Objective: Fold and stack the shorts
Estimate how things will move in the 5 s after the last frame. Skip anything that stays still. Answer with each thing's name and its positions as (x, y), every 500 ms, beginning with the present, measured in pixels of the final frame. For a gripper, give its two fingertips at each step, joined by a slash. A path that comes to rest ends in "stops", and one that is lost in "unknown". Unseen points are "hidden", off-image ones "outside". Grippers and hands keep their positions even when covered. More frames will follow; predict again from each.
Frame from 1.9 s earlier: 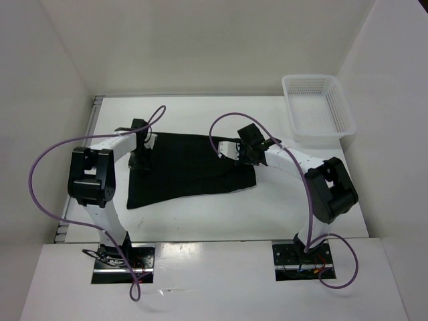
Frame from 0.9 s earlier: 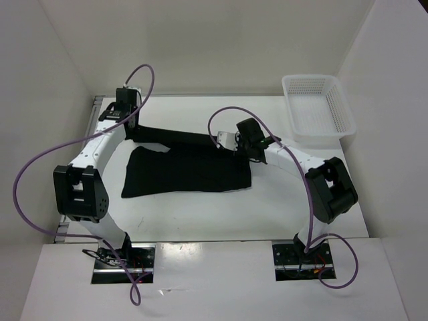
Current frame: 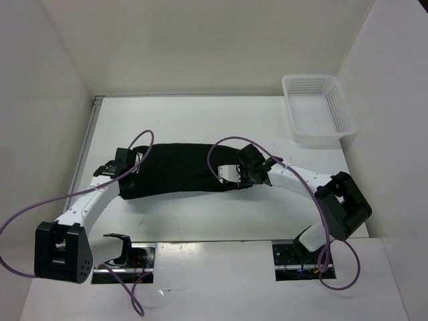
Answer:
black shorts: (184, 169) (185, 171) (186, 174) (186, 174) (186, 174) (200, 169) (206, 167) stops
robot's left gripper: (123, 194)/(123, 194) (121, 200)/(126, 202) (121, 181)/(136, 183) (123, 182)/(137, 183) (128, 183)/(136, 183) (129, 174)/(139, 175) (144, 178)/(156, 181) (156, 191)/(167, 199) (158, 191)/(162, 195) (160, 188)/(160, 188) (147, 172)/(147, 172)
robot's right gripper: (253, 175)/(253, 175) (255, 187)/(254, 176) (239, 165)/(250, 151) (244, 175)/(258, 174) (242, 179)/(243, 179) (265, 169)/(266, 169) (264, 169)/(271, 168) (265, 172)/(276, 169) (267, 175)/(278, 169) (270, 176)/(280, 168) (274, 172)/(274, 172)

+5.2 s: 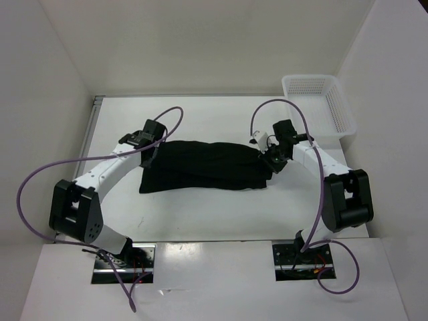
black shorts: (203, 166) (201, 168) (199, 171) (199, 171) (199, 170) (205, 164) (223, 151) (238, 144) (240, 142) (236, 143) (230, 145)
robot's left gripper: (136, 162)/(136, 162) (133, 188)/(133, 188) (125, 178)/(138, 184) (165, 141)/(178, 147) (191, 163)/(201, 170) (195, 157)/(206, 163) (218, 142)/(228, 149) (201, 136)/(216, 146) (191, 155)/(206, 163) (199, 151)/(206, 155) (197, 148)/(203, 151)
robot's right gripper: (269, 171)/(269, 171) (260, 184)/(266, 174) (254, 184)/(264, 176) (250, 181)/(264, 181) (252, 182)/(255, 183) (256, 168)/(257, 168) (273, 143)/(274, 143) (290, 136)/(291, 136) (295, 129)/(296, 129) (277, 127)/(278, 127) (243, 136)/(244, 135)

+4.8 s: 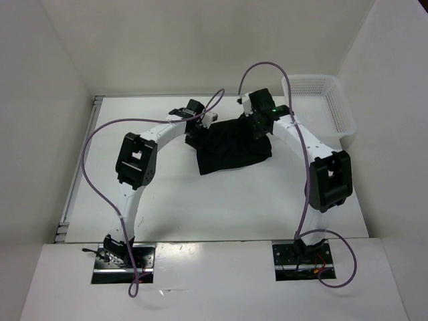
black shorts: (233, 145) (223, 145) (218, 146) (214, 146) (213, 146) (214, 145) (214, 145) (214, 145) (213, 145) (212, 148) (212, 149)
robot's left gripper: (198, 149)/(204, 152) (197, 148)/(200, 150) (194, 147)/(198, 148) (184, 142)/(195, 146) (154, 131)/(170, 134) (182, 132)/(192, 136) (193, 158)/(204, 163) (200, 160)/(200, 160) (194, 152)/(194, 152) (181, 168)/(184, 169) (170, 127)/(186, 130)
robot's right gripper: (255, 134)/(256, 133) (231, 131)/(232, 131) (219, 146)/(219, 145) (206, 147)/(210, 144) (177, 160)/(182, 153) (222, 140)/(229, 134) (242, 150)/(248, 144) (240, 159)/(248, 150) (241, 158)/(241, 158) (237, 167)/(237, 167) (241, 168)/(243, 166)

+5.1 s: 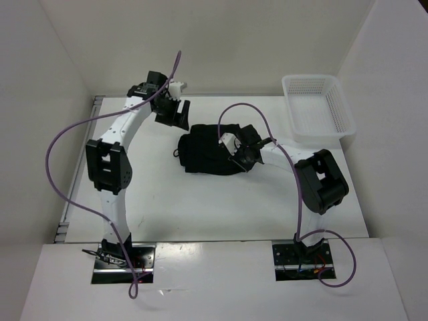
robot's left gripper: (174, 126)/(189, 130) (189, 140)/(195, 141) (191, 131)/(192, 131) (183, 141)/(196, 142) (177, 132)/(192, 136) (185, 163)/(199, 167) (188, 160)/(201, 163) (195, 162)/(195, 162) (185, 163)/(185, 163) (181, 162)/(191, 164) (158, 131)/(175, 134)
robot's right gripper: (241, 168)/(243, 166) (243, 167)/(245, 165) (245, 166)/(246, 164) (243, 171)/(251, 157) (233, 162)/(244, 149) (229, 126)/(243, 121) (233, 125)/(247, 123) (236, 128)/(240, 128) (238, 121)/(238, 121) (230, 120)/(246, 119) (256, 101)/(278, 90)

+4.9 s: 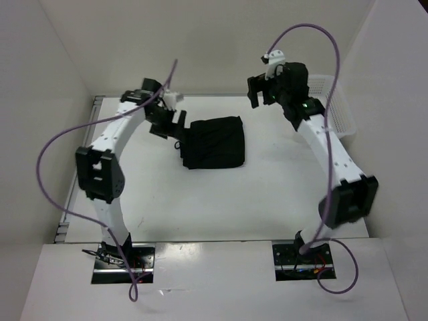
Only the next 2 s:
robot's left gripper: (168, 138)/(184, 141) (109, 151)/(130, 149) (103, 159)/(124, 155) (103, 163)/(124, 159) (103, 166)/(124, 161)
robot's right gripper: (248, 95)/(270, 85) (303, 142)/(328, 135) (316, 151)/(346, 151) (313, 171)/(344, 168) (309, 174)/(338, 170)

